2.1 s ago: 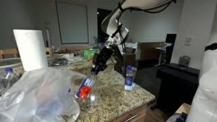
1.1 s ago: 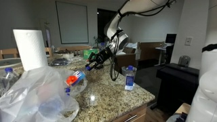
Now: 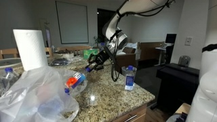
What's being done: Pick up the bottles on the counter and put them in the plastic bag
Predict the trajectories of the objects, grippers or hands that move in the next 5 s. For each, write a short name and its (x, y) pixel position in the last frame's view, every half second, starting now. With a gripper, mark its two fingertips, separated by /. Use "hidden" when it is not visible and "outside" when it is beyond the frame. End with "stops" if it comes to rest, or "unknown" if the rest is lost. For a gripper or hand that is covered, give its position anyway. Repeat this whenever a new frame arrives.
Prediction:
water bottle with red flower label: (76, 80) (64, 94) (57, 104) (55, 107) (62, 102) (66, 98) (66, 96) stops
translucent white plastic bag: (41, 96) (39, 95) (38, 96) (39, 97) (41, 97) (44, 97) (46, 96) stops
gripper: (89, 72)/(86, 69) (78, 85)/(74, 82) (60, 100)/(54, 97) (69, 94)/(64, 91) (75, 88)/(68, 85) (82, 84)/(71, 78) (85, 80)/(74, 74) (86, 76)/(76, 70) (87, 72)/(77, 65) (84, 75)/(74, 65) (80, 82)/(70, 72)

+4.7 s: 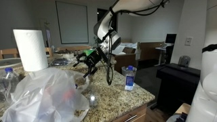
water bottle with red flower label: (67, 95) (67, 95) (66, 96) (65, 96) (65, 96) (65, 96) (67, 96) (70, 95) (72, 95) (71, 95) (70, 95)
translucent white plastic bag: (47, 97) (47, 97) (45, 97) (44, 97) (44, 97) (43, 95) (44, 92) (48, 91) (53, 91) (54, 92) (57, 95)
gripper: (83, 77)/(74, 68) (77, 84)/(67, 74) (75, 94)/(64, 84) (72, 96)/(62, 85) (66, 93)/(58, 81) (63, 80)/(59, 74) (61, 63)/(61, 63) (67, 65)/(67, 65) (69, 65)/(68, 64) (75, 65)/(68, 59) (91, 60)/(83, 51)

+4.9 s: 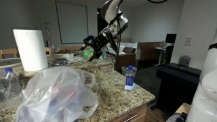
water bottle with blue label: (130, 79) (130, 79) (130, 79) (130, 79) (130, 79) (129, 79) (129, 79) (129, 79) (121, 77) (110, 74) (90, 80)
gripper: (89, 61)/(81, 51) (105, 57)/(97, 50) (118, 58)/(111, 55) (130, 53)/(124, 53) (137, 56)/(130, 56) (138, 64)/(129, 65) (134, 68)/(126, 69) (132, 70)/(128, 71) (131, 69)/(127, 69) (117, 66)/(113, 65) (98, 79)/(94, 75)

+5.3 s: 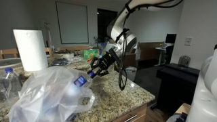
water bottle with red flower label: (68, 95) (67, 95) (65, 95) stops
water bottle with blue label: (80, 83) (65, 81) (60, 84) (57, 87) (54, 89) (58, 94) (61, 96) stops
translucent white plastic bag: (52, 95) (49, 94) (46, 93) (44, 93) (42, 93) (46, 94) (49, 95) stops
gripper: (92, 78)/(88, 74) (79, 76)/(76, 72) (64, 93)/(60, 88) (59, 93)/(54, 85) (65, 92)/(57, 79) (78, 87)/(68, 76) (94, 76)/(84, 67) (109, 62)/(100, 60) (120, 59)/(113, 60) (133, 57)/(127, 58) (142, 56)/(135, 58)

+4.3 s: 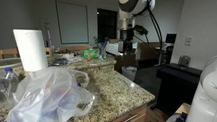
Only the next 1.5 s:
gripper: (129, 59)/(123, 60) (140, 55)/(133, 57) (145, 58)/(137, 59) (145, 58)/(138, 60)

